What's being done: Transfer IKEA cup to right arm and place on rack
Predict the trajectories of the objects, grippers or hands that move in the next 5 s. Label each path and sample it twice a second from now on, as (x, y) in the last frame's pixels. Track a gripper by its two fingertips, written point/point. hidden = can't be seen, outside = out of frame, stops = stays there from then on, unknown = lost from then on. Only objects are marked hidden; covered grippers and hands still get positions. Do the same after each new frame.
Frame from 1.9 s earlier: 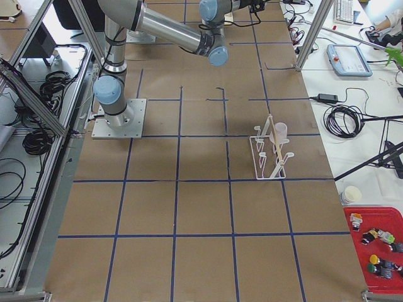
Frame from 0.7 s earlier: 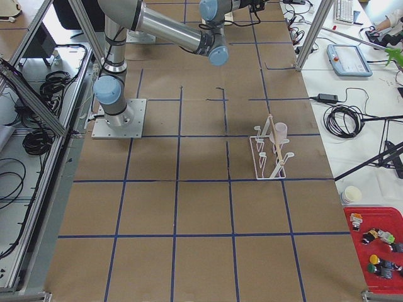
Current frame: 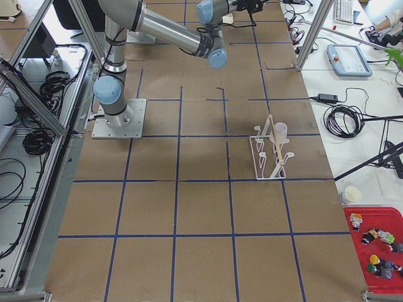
light blue cup: hidden hidden hidden hidden (251, 6) (252, 9) (252, 13) (252, 17) (252, 18) stops
robot's left gripper: outside outside outside outside (243, 6)/(243, 6) (248, 8)/(248, 8) (247, 17)/(247, 17) (246, 18)/(246, 18) stops
robot's right gripper: outside outside/(260, 11) outside/(255, 15) (256, 1)/(251, 19) (254, 10)/(247, 26) (252, 16)/(244, 31) (252, 19)/(242, 34) (250, 16)/(241, 31) (255, 14)/(246, 29) (259, 12)/(251, 27) (259, 14)/(251, 28)

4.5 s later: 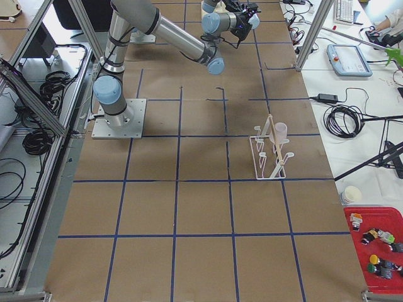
light blue cup: (252, 20) (252, 20) (252, 20) (252, 20) (253, 19) (253, 19) (253, 19) (255, 22) (260, 27) (265, 32) (272, 47)
robot's left gripper: (244, 19)/(244, 19) (244, 19)/(244, 19) (244, 19)/(244, 19) (245, 18)/(244, 18) (245, 18)/(244, 18) (245, 18)/(244, 18) (246, 17)/(244, 17) (250, 14)/(239, 13) (253, 6)/(242, 4) (256, 2)/outside (256, 1)/outside
robot's right gripper: (259, 12)/(251, 27) (259, 14)/(251, 29) (257, 16)/(248, 30) (258, 13)/(249, 27) (258, 13)/(250, 26) (258, 14)/(251, 26) (258, 13)/(251, 24) (258, 13)/(251, 24) (260, 16)/(254, 27) (267, 23)/(264, 37) (277, 39)/(278, 53)

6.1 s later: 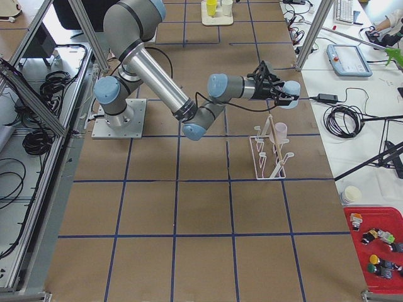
light blue cup: (290, 94) (295, 122) (298, 137) (300, 142) (300, 146) (298, 147) (297, 147) (297, 148) (296, 148) (289, 157) (288, 159)
robot's left gripper: outside/(237, 3) outside outside outside outside outside outside stops
robot's right gripper: (293, 87)/(299, 98) (296, 116)/(303, 128) (303, 133)/(310, 146) (305, 138)/(312, 152) (302, 137)/(308, 150) (300, 136)/(307, 149) (299, 138)/(306, 151) (299, 138)/(306, 152) (298, 139)/(305, 152) (297, 140)/(304, 154) (295, 138)/(303, 156)

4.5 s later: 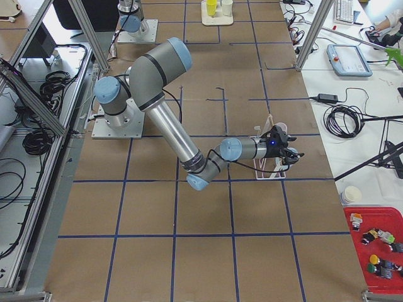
robot's right gripper: (297, 140)/(304, 154) (295, 138)/(304, 156) (297, 134)/(306, 154) (304, 113)/(314, 132) (305, 90)/(315, 109) (293, 76)/(300, 94) (273, 64)/(279, 81) (247, 50)/(251, 65) (222, 36)/(226, 51) (206, 34)/(210, 47) (205, 34)/(207, 47)

